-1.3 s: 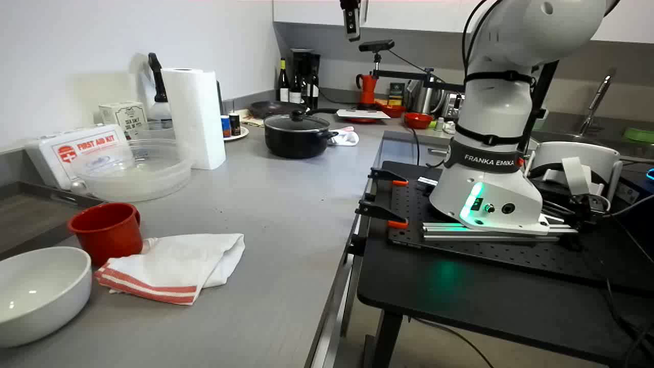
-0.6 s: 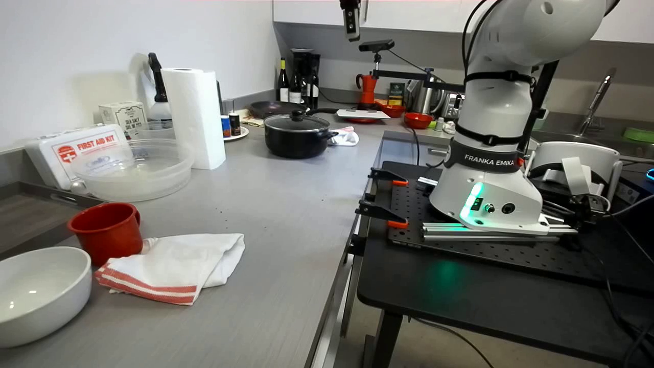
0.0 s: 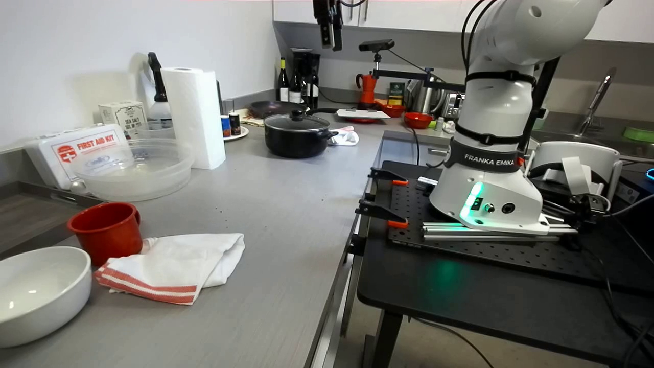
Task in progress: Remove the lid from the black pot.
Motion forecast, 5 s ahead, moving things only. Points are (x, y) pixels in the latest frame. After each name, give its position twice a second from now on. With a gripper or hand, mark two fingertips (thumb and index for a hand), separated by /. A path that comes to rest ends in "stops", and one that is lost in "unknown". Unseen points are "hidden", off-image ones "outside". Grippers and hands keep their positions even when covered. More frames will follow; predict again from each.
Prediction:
glass lid with black knob: (296, 122) (296, 122) (296, 122) (296, 122) (296, 122) (296, 122) (296, 122) (296, 122) (296, 122) (294, 116) (290, 109)
human hand: outside outside (630, 95)/(623, 106) (620, 110)/(613, 120) (612, 122)/(604, 132) (616, 131)/(608, 141) (620, 135)/(612, 145) (621, 134)/(612, 144) (622, 132)/(614, 143) (632, 112)/(624, 121) (644, 88)/(637, 97)
gripper: (337, 51)/(328, 50) (326, 59)/(312, 56) (327, 65)/(309, 62) (321, 75)/(301, 71) (312, 87)/(292, 84) (309, 96)/(289, 95) (306, 108)/(287, 108) (306, 112)/(287, 111) (302, 113)/(292, 113) (302, 113)/(291, 113) (298, 95)/(288, 95)

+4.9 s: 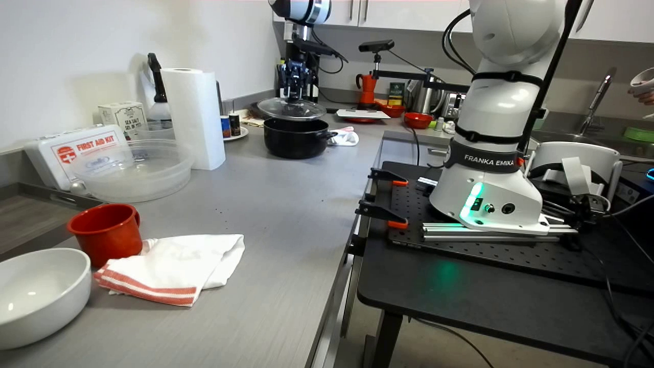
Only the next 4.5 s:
glass lid with black knob: (291, 108) (285, 112) (278, 117) (279, 142) (287, 165) (293, 179) (295, 184) stops
gripper: (298, 98)/(288, 98) (294, 88)/(285, 88) (282, 102)/(274, 104) (277, 124)/(273, 129) (285, 148)/(282, 154) (293, 165)/(291, 171) (295, 168)/(294, 174) (295, 169)/(294, 175) (295, 169)/(294, 175) (293, 163)/(290, 173)

